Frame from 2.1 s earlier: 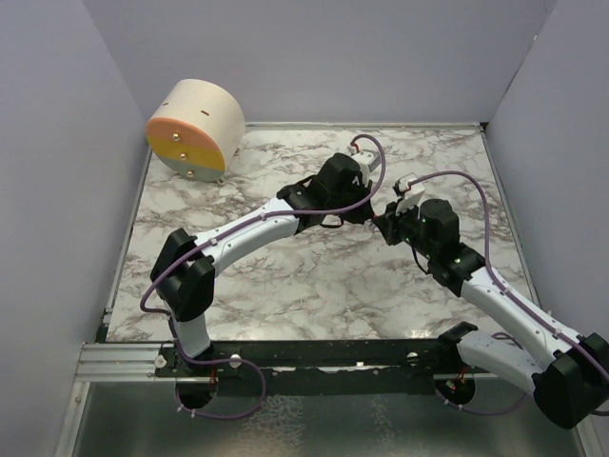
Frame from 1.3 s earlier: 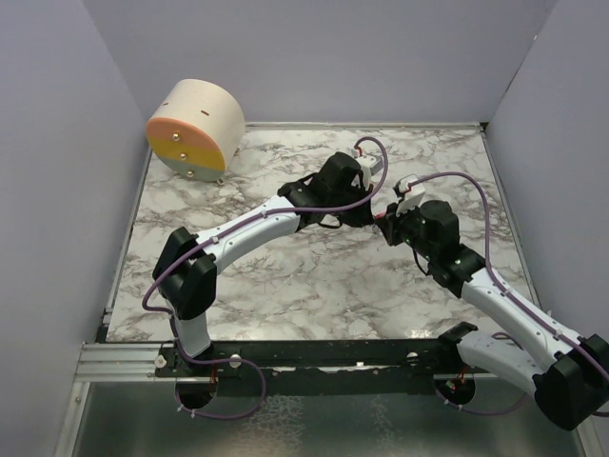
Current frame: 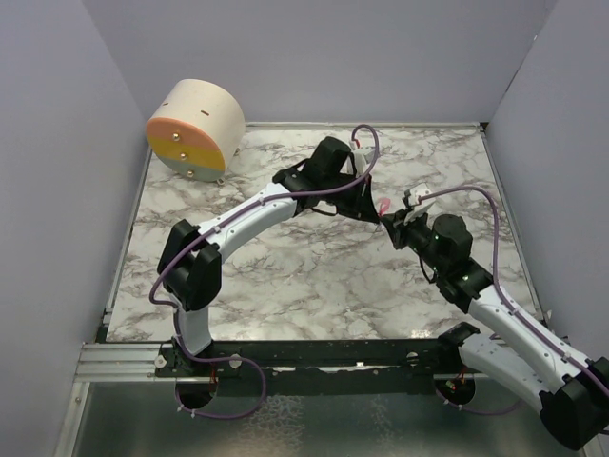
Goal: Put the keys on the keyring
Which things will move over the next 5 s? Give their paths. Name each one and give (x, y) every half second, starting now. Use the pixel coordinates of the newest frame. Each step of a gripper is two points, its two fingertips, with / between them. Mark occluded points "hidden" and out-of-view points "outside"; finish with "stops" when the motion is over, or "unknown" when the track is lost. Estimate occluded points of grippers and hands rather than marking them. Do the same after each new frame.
keyring with pink strap: (383, 208) (382, 208) (383, 216) (376, 215) (370, 214) (364, 212) (361, 216) (359, 221) (358, 228) (357, 235) (356, 237)
blue-headed key: (380, 224) (382, 226) (385, 226) (379, 228) (372, 229) (365, 231) (360, 237) (357, 240) (352, 235) stops
robot's left gripper: (379, 221)/(379, 221) (383, 222)/(383, 222) (384, 221)/(384, 221) (381, 223)/(381, 223) (374, 218)/(374, 218) (358, 222)/(358, 222) (352, 227)/(352, 227) (352, 230)/(352, 230) (351, 223)/(351, 223) (351, 222)/(351, 222) (351, 228)/(351, 228)
robot's right gripper: (383, 215)/(384, 214) (385, 216)/(387, 215) (388, 211)/(396, 207) (396, 202)/(405, 198) (388, 206)/(398, 202) (377, 219)/(387, 214) (365, 225)/(373, 221) (357, 211)/(365, 209) (356, 218)/(364, 216) (367, 212)/(376, 210) (361, 219)/(369, 214)

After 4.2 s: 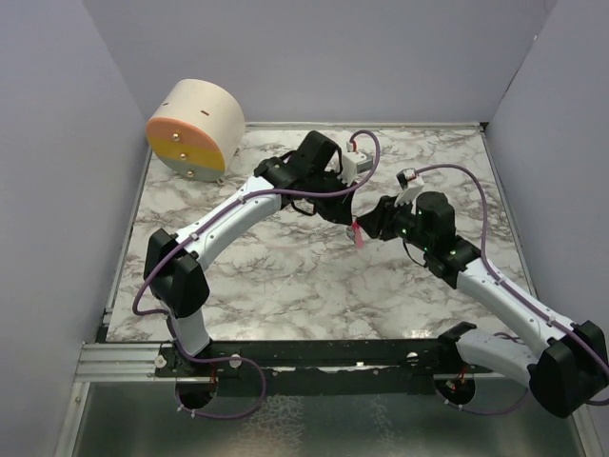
robot's left gripper: (352, 222)/(352, 222) (349, 224)/(349, 224) (352, 228)/(352, 228) (356, 231)/(356, 231) (357, 225)/(358, 227) (341, 201)/(349, 207) (336, 199)/(348, 207) (349, 199)/(358, 207) (358, 207)/(363, 212) (362, 210)/(362, 210) (355, 207)/(355, 207)
robot's right gripper: (357, 219)/(366, 217) (369, 212)/(378, 208) (357, 224)/(365, 218) (358, 225)/(361, 223) (360, 222)/(361, 221) (366, 222)/(367, 222) (368, 220)/(369, 220) (366, 216)/(367, 215) (364, 214)/(364, 214) (363, 213)/(364, 212) (367, 209)/(372, 205)

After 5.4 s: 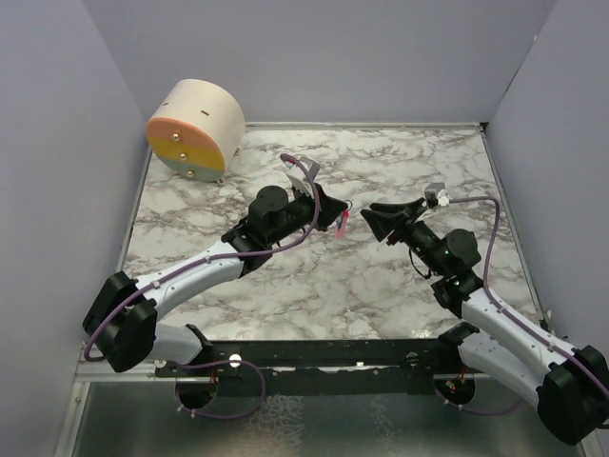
keyring with pink strap: (343, 219) (345, 213) (347, 216) (351, 214) (355, 212) (357, 208) (359, 204) (362, 206) (364, 206) (362, 204) (365, 209)
blue-headed key: (340, 220) (342, 215) hidden hidden hidden hidden (362, 214) (364, 213) (368, 206) (370, 196) (369, 199)
robot's left gripper: (346, 203)/(346, 203) (348, 195)/(348, 195) (353, 197)/(353, 197) (355, 201)/(355, 201) (358, 196)/(358, 196) (356, 198)/(356, 198) (356, 203)/(357, 203) (360, 210)/(360, 210) (344, 206)/(356, 210) (311, 207)/(327, 210) (319, 212)/(334, 216)
robot's right gripper: (363, 209)/(371, 204) (356, 216)/(364, 210) (347, 220)/(356, 214) (346, 217)/(350, 214) (353, 212)/(354, 211) (361, 213)/(363, 212) (365, 211)/(366, 210) (368, 210)/(369, 210) (369, 204)/(371, 204) stops

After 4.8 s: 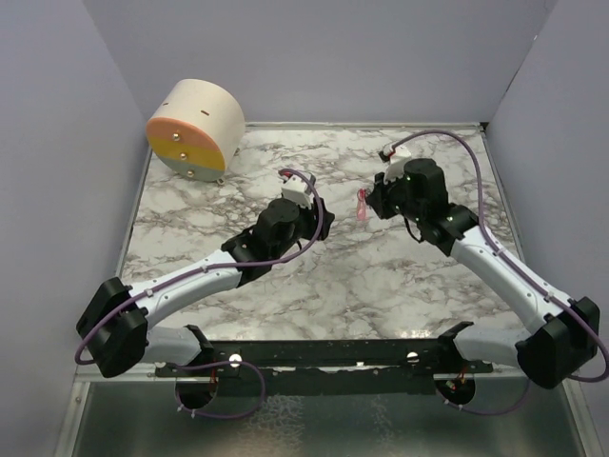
keyring with pink strap: (362, 204) (368, 216) (355, 207) (341, 209) (338, 212) (349, 203) (360, 193) (337, 198) (283, 201) (291, 210) (305, 213)
blue-headed key: (368, 195) (369, 205) (362, 201) (351, 206) (344, 208) hidden hidden hidden (288, 191) hidden hidden
robot's left gripper: (317, 211)/(333, 215) (321, 215)/(336, 220) (335, 225)/(349, 234) (314, 225)/(328, 231) (303, 221)/(318, 226) (304, 221)/(318, 226) (302, 222)/(317, 227) (296, 222)/(310, 226) (281, 221)/(295, 224) (267, 223)/(282, 225) (266, 224)/(281, 226)
robot's right gripper: (367, 198)/(369, 198) (371, 208)/(373, 207) (364, 202)/(366, 201) (344, 211)/(346, 210) (352, 205)/(354, 204) (372, 190)/(373, 189) (372, 181)/(374, 180) (355, 187)/(357, 186) (302, 200)/(303, 199) (306, 208)/(307, 207) (327, 212)/(329, 211)

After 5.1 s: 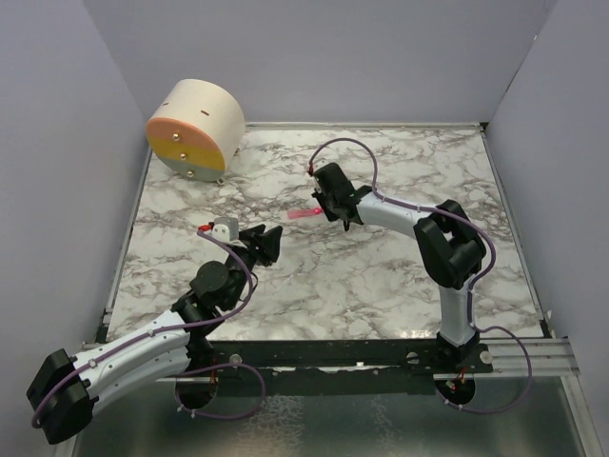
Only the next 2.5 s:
robot's left gripper: (266, 224)/(281, 226) (266, 225)/(280, 226) (260, 223)/(287, 223) (264, 210)/(296, 208) (266, 209)/(298, 206) (252, 221)/(282, 218)
robot's right gripper: (331, 210)/(333, 209) (350, 206)/(370, 198) (363, 206)/(389, 204) (373, 222)/(395, 219) (372, 220)/(393, 216) (409, 223)/(425, 226)

